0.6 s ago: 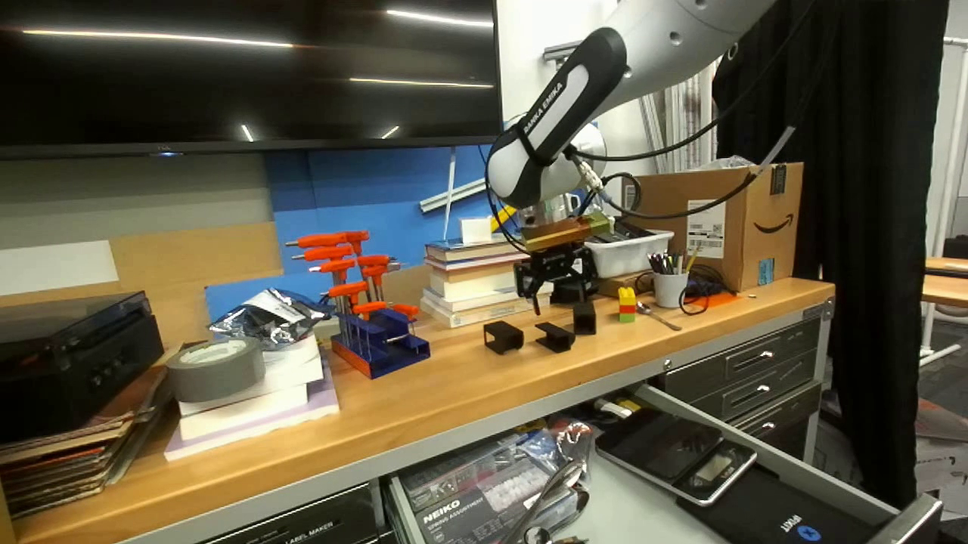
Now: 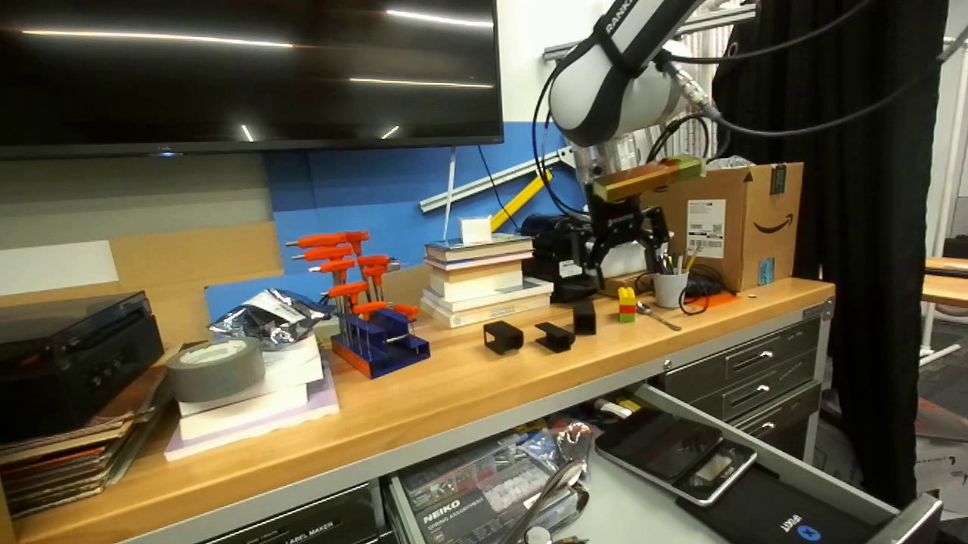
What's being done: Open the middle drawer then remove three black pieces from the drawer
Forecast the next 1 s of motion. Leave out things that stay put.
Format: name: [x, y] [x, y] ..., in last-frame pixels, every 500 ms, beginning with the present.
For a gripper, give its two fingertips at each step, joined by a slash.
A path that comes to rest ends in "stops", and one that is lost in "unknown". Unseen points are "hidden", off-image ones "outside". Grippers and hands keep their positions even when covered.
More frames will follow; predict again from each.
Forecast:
gripper: [651, 271]/[604, 288] [729, 270]/[687, 286] [743, 241]/[707, 253]

